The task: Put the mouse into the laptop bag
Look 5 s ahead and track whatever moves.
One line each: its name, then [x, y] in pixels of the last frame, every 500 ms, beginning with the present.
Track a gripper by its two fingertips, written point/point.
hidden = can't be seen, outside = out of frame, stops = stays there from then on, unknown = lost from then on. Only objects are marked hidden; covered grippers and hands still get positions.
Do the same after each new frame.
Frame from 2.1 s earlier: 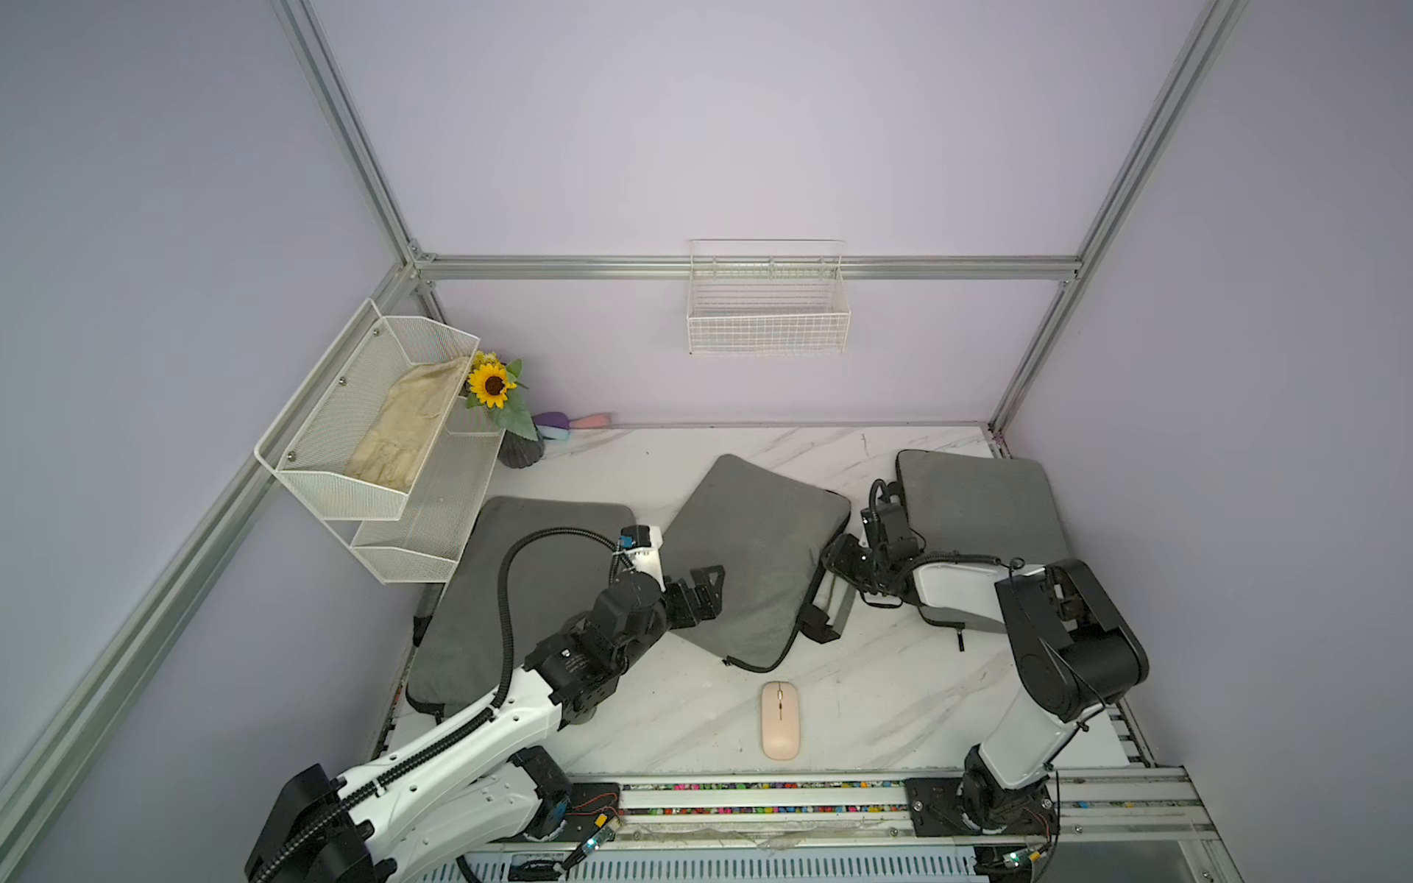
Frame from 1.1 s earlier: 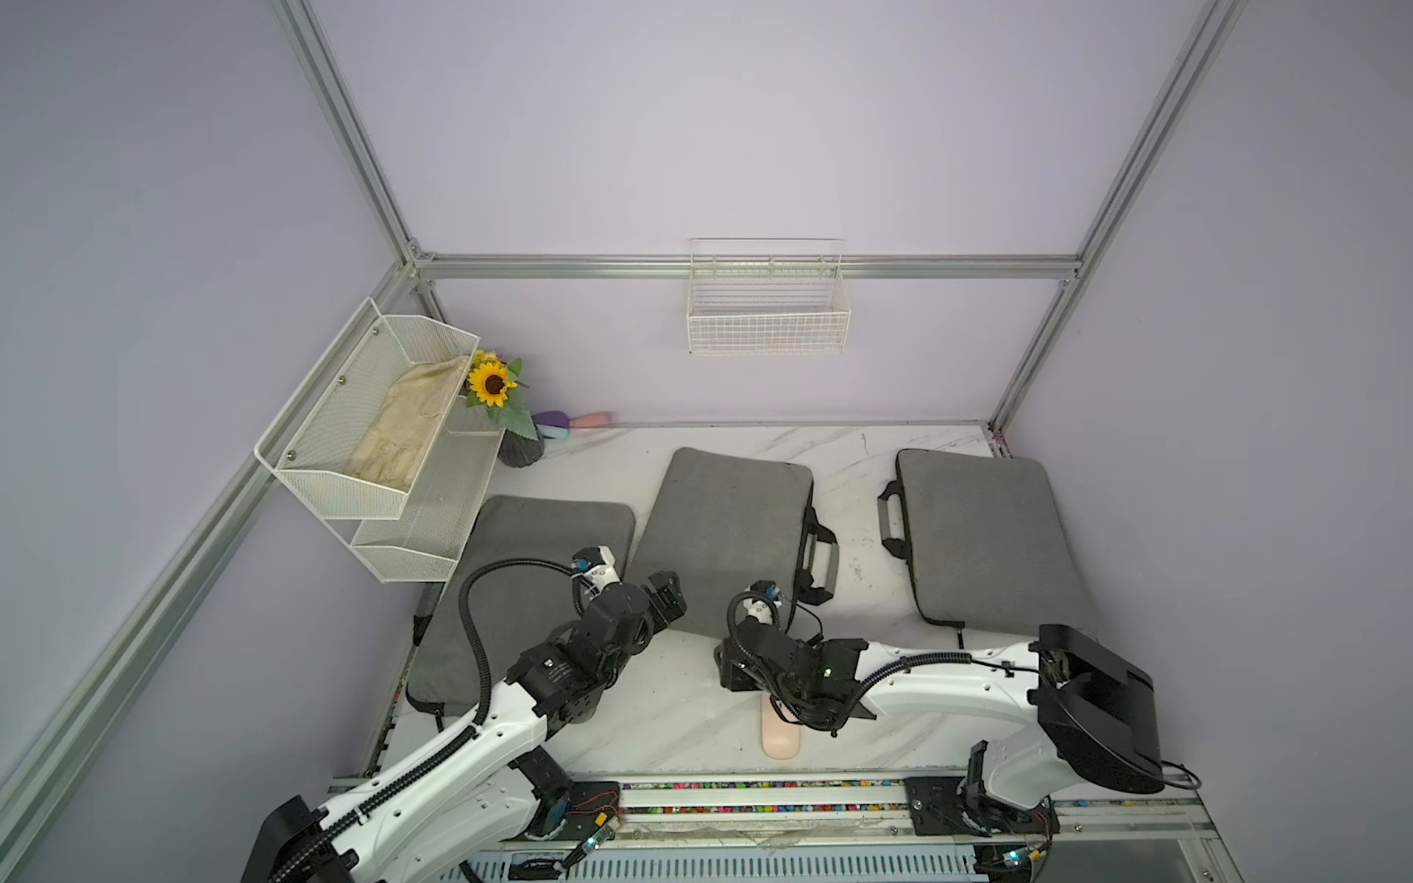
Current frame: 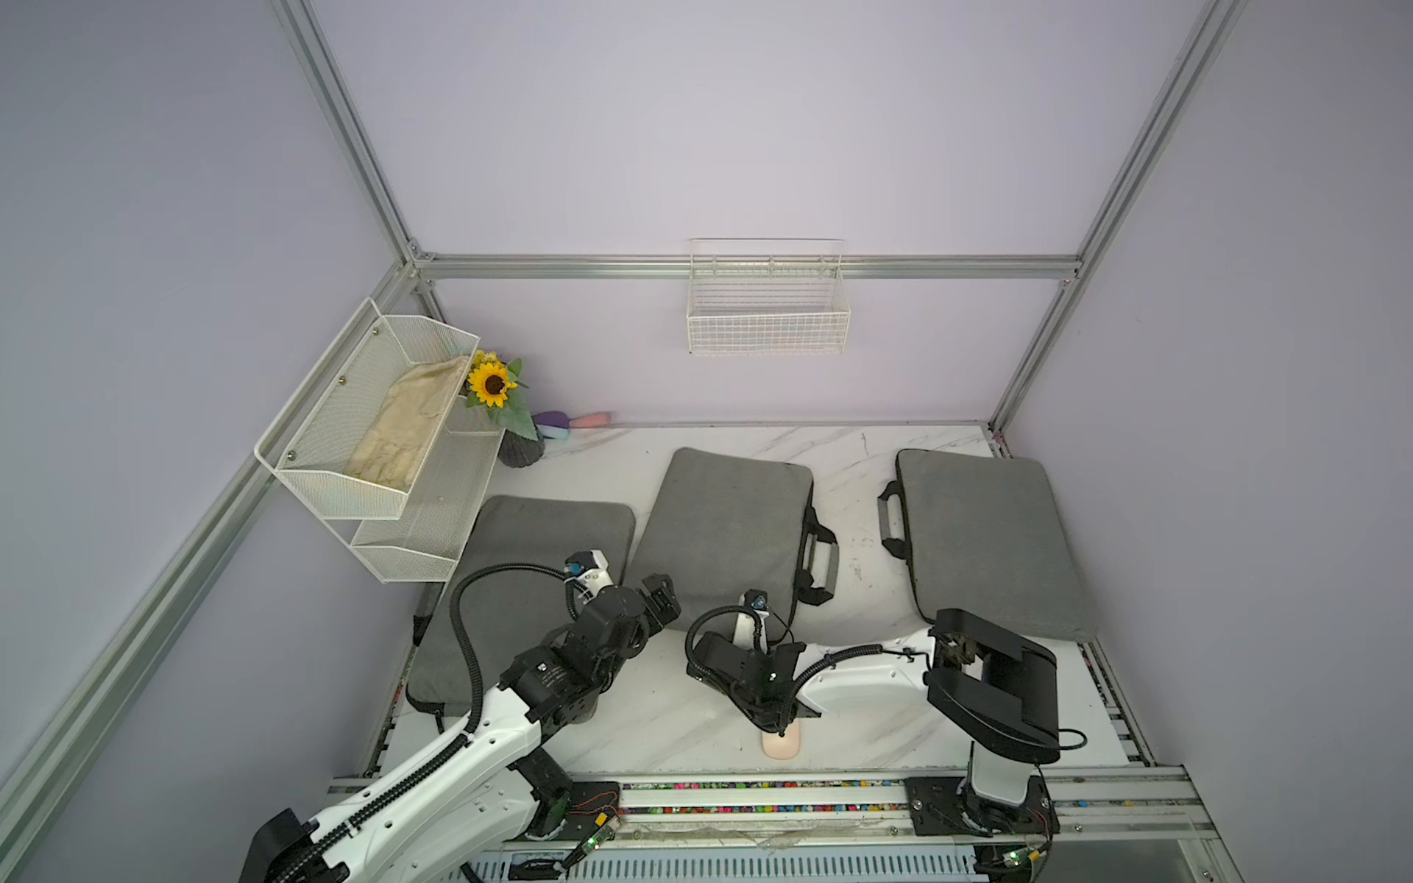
grey laptop bag A: [724, 543] [722, 541] [724, 546] [724, 549] [732, 547] [737, 545] [771, 547] stops
robot's left gripper: [622, 607]/[669, 579] [622, 606]/[669, 578] [651, 623]/[690, 590] [674, 643]/[701, 613] [689, 619]/[690, 617] [676, 611]/[678, 609] [671, 577]/[700, 559] [673, 624]/[703, 599] [693, 631]/[716, 607] [699, 625]/[701, 623] [693, 616]/[695, 615]
robot's right gripper: [718, 646]/[741, 649] [730, 637]/[739, 639] [738, 649]/[738, 649] [732, 657]/[733, 657] [738, 658]/[739, 658] [756, 665]/[757, 665] [731, 667]/[732, 667] [717, 660]/[719, 660] [701, 657]/[701, 657] [707, 660]/[707, 660] [741, 649]/[742, 649]

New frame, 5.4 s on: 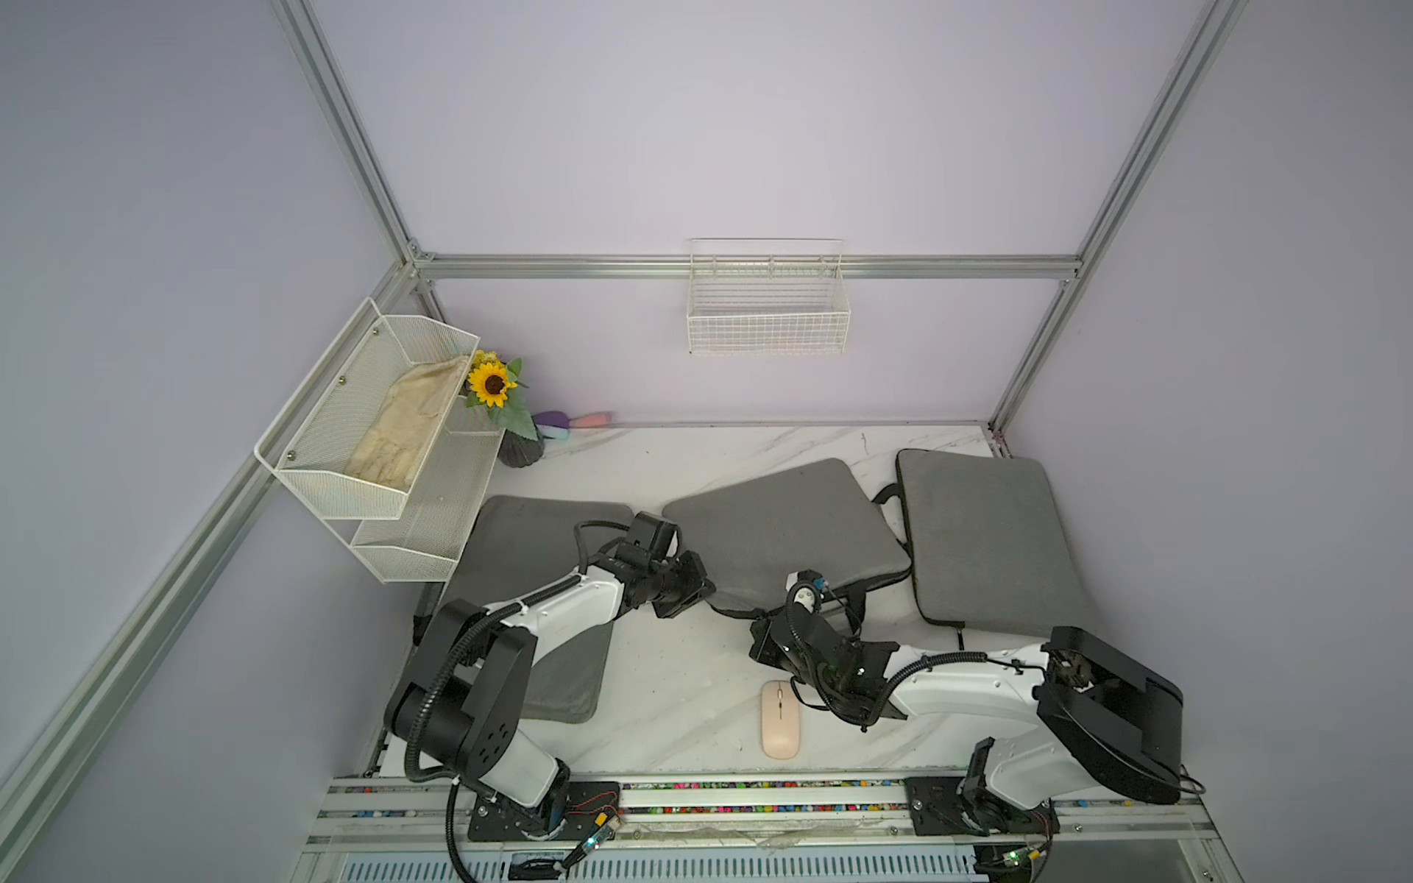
grey laptop bag A: [784, 536] [779, 534] [779, 536] [773, 545] [765, 547] [757, 549] [753, 543] [749, 535] stops
robot's left gripper: [707, 588]/[709, 586] [690, 577]/[695, 574] [668, 599]/[702, 573] [681, 626]/[702, 608] [695, 616]/[696, 615] [671, 608]/[673, 607] [649, 570]/[650, 568] [647, 545]/[679, 521] [692, 602]/[733, 582] [722, 618]/[739, 608] [720, 613]/[722, 611]
robot's right gripper: [759, 625]/[759, 625] [739, 617]/[739, 617] [730, 627]/[731, 627] [715, 632]/[716, 632] [734, 636]/[735, 636] [786, 631]/[787, 631] [828, 635]/[828, 635] [805, 644]/[806, 644] [749, 636]/[750, 636] [736, 642]/[737, 642] [749, 658]/[749, 658]

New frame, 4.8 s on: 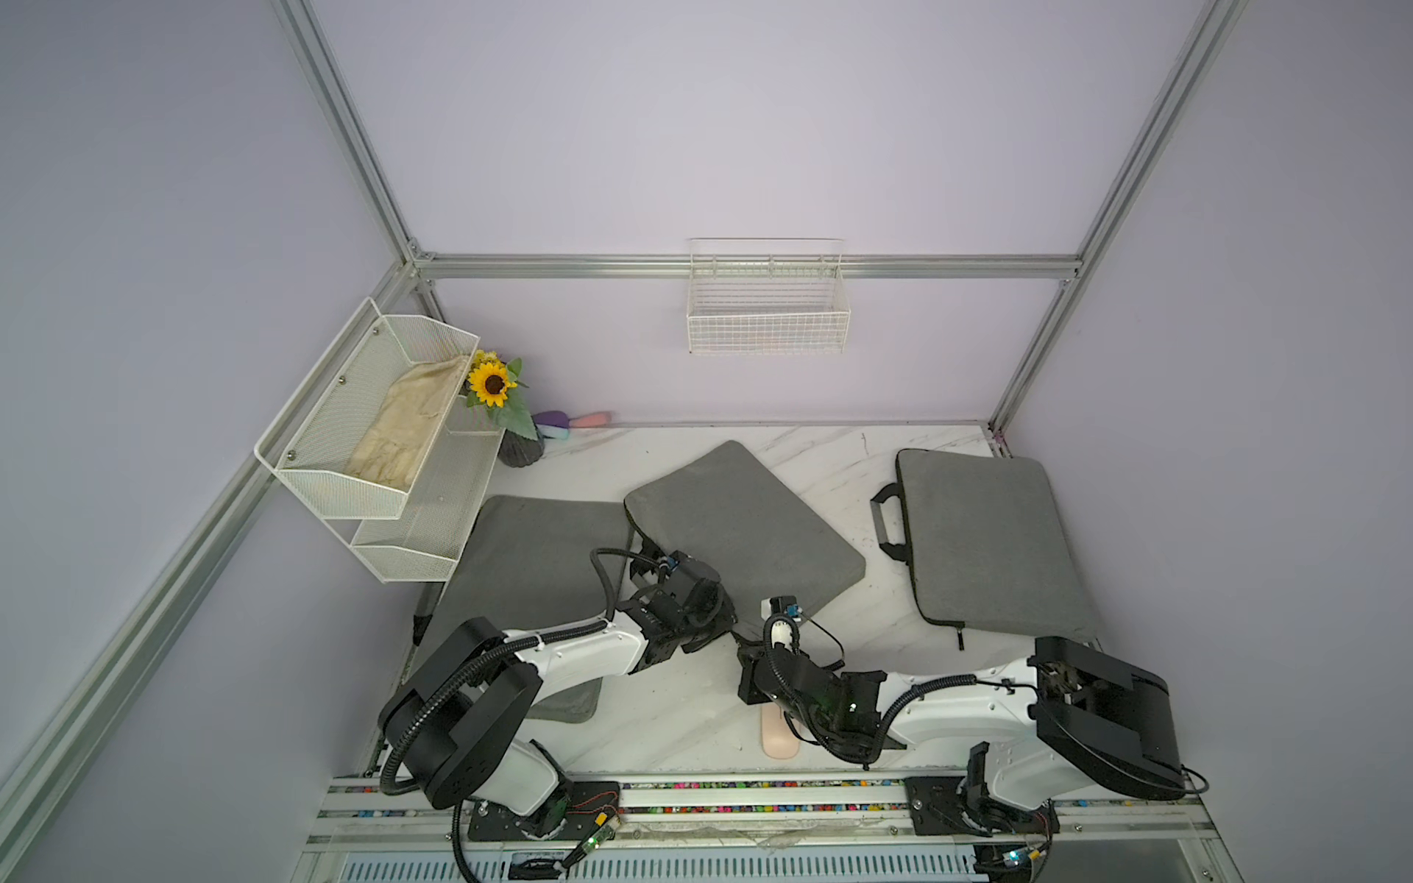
grey laptop bag A: [744, 532] [740, 534] [731, 531] [723, 527] [719, 526] [717, 531] [712, 537] [709, 541] [705, 545] [716, 539] [721, 536]
robot's left gripper: [728, 615]/[730, 614] [716, 609]/[718, 608] [696, 604]/[698, 602] [694, 598]/[696, 597] [677, 619]/[702, 602] [702, 650]/[715, 641] [692, 643]/[694, 641] [673, 645]/[674, 643] [656, 647]/[658, 645] [651, 632]/[653, 631] [625, 619]/[663, 596]
robot's right gripper: [740, 650]/[741, 650] [754, 656]/[755, 656] [729, 648]/[730, 648] [736, 638]/[736, 639] [729, 647]/[729, 647] [716, 651]/[717, 650] [713, 646]/[714, 646] [722, 639]/[761, 639] [780, 568]/[825, 582] [784, 586]/[798, 590] [808, 568]/[849, 583]

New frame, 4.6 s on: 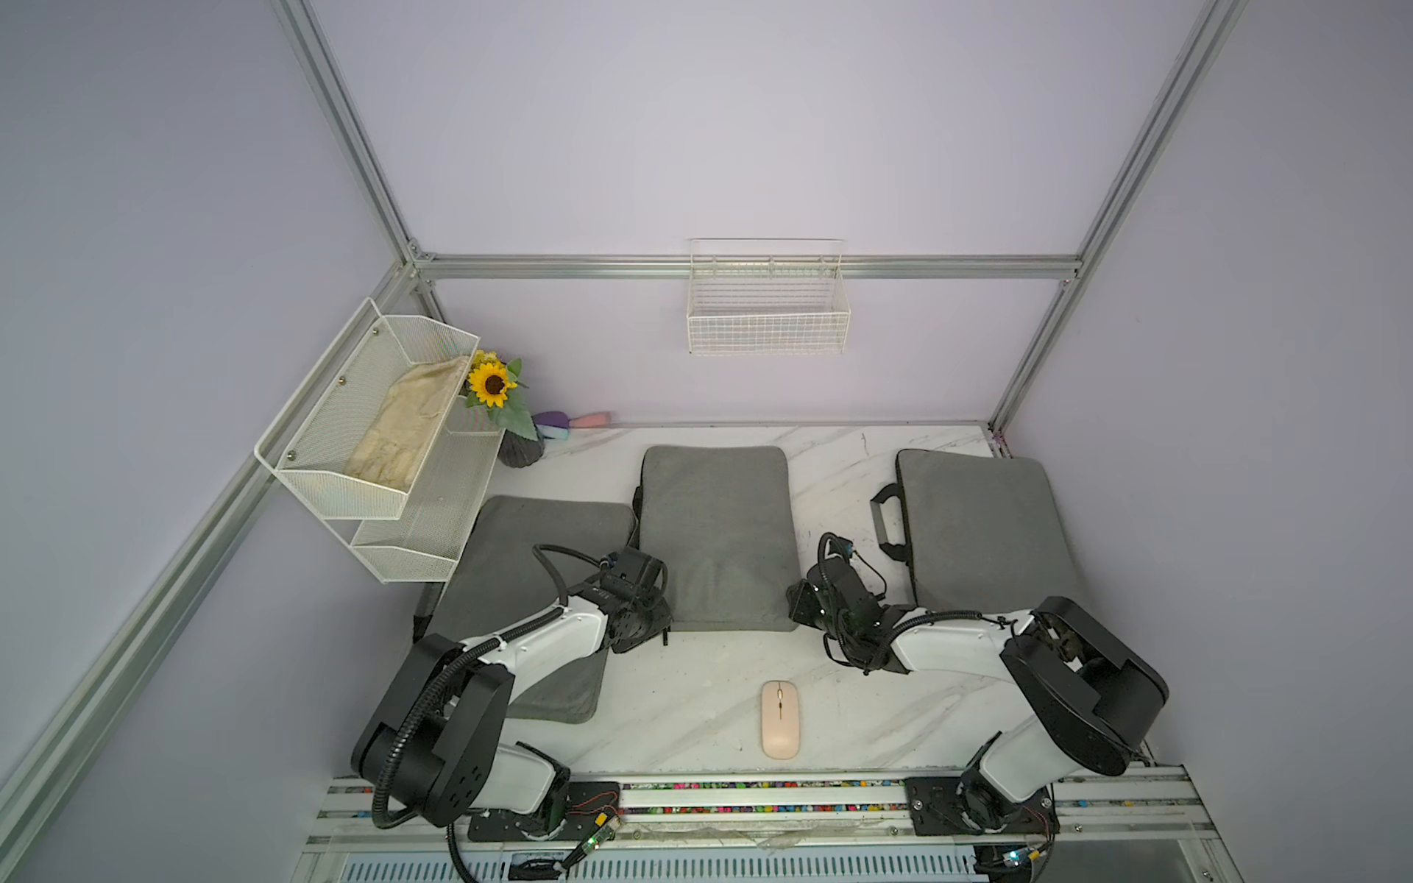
grey laptop bag B: [987, 541] [987, 541] [987, 541] [987, 541] [985, 542] [983, 543] [982, 543] [948, 542] [902, 540] stops
robot's left gripper: [653, 624]/[655, 623] [622, 611]/[662, 586] [609, 615]/[650, 585] [616, 616]/[656, 587] [624, 609]/[663, 580] [639, 605]/[675, 577] [643, 602]/[678, 575] [642, 605]/[678, 577] [649, 602]/[684, 574] stops
robot's right gripper: [788, 591]/[802, 595] [830, 547]/[874, 568] [904, 506]/[944, 536] [900, 515]/[935, 536] [904, 524]/[905, 525] [824, 529]/[842, 534] [891, 520]/[928, 535] [908, 525]/[909, 525] [820, 536]/[836, 537] [847, 542]/[897, 563] [871, 602]/[915, 631]

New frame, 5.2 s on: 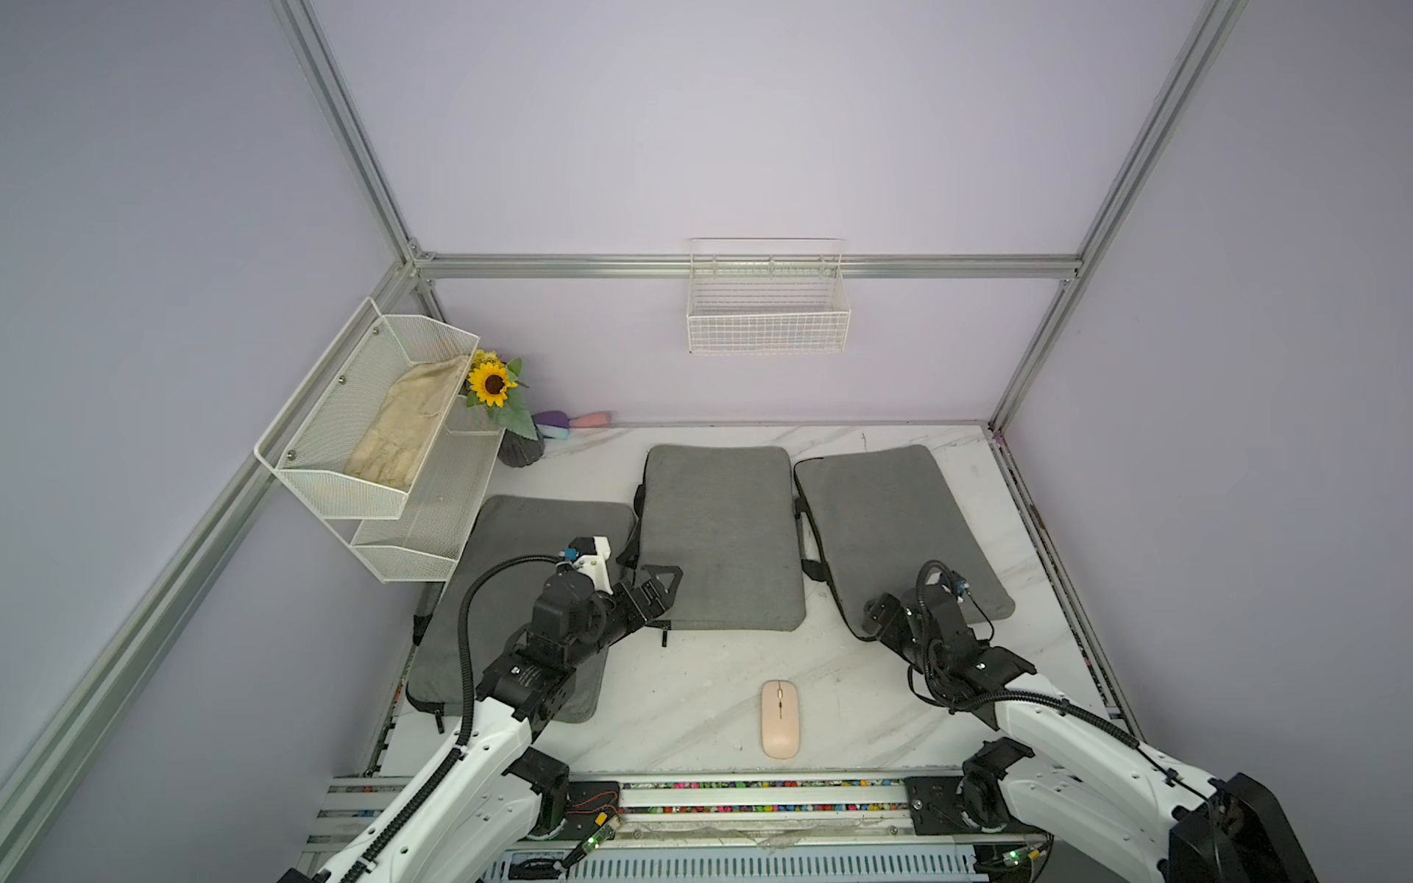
robot's left gripper: [645, 596]/[680, 572] [646, 600]/[681, 575] [646, 600]/[681, 575] [644, 598]/[679, 574] [645, 600]/[680, 575] [646, 600]/[680, 574] [646, 600]/[680, 574] [645, 598]/[679, 573] [645, 598]/[679, 574] [646, 598]/[680, 576] [733, 620]/[776, 609]
robot's right gripper: [870, 604]/[912, 633] [868, 599]/[909, 630] [872, 595]/[913, 627] [875, 588]/[915, 620] [856, 606]/[892, 632] [865, 605]/[893, 623] [878, 621]/[893, 630] [880, 622]/[881, 623] [875, 605]/[905, 624] [862, 584]/[903, 612] [825, 565]/[865, 589]

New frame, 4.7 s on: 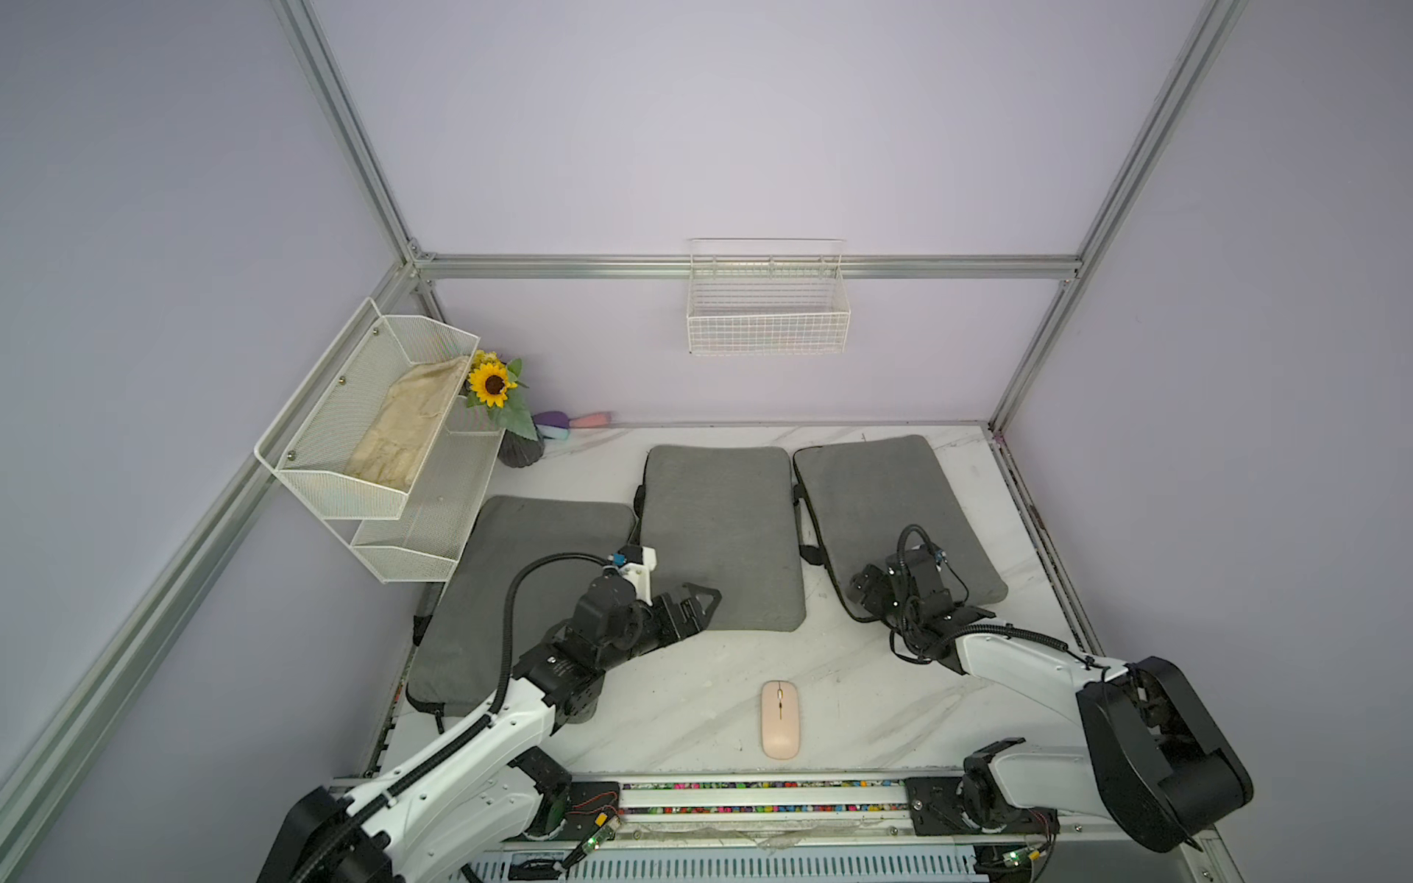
grey laptop bag B: [894, 525] [888, 518] [885, 514] [885, 514] [885, 514] [885, 514] [886, 515] [888, 519] [894, 521] [923, 541] [929, 539]
robot's left gripper: [681, 613]/[719, 596] [745, 609]/[787, 597] [743, 597]/[786, 586] [742, 591]/[785, 579] [743, 591]/[785, 579] [745, 594]/[788, 583] [754, 595]/[802, 588] [806, 560]/[848, 554] [834, 559]/[845, 556] [855, 564]/[873, 561] [845, 557]/[891, 554]
robot's right gripper: [855, 579]/[895, 607] [832, 564]/[872, 588] [832, 586]/[874, 607] [820, 601]/[859, 616] [824, 601]/[855, 614] [839, 605]/[846, 608] [857, 604]/[857, 604] [863, 605]/[863, 605] [849, 611]/[849, 611] [843, 608]/[843, 608] [866, 612]/[867, 613]

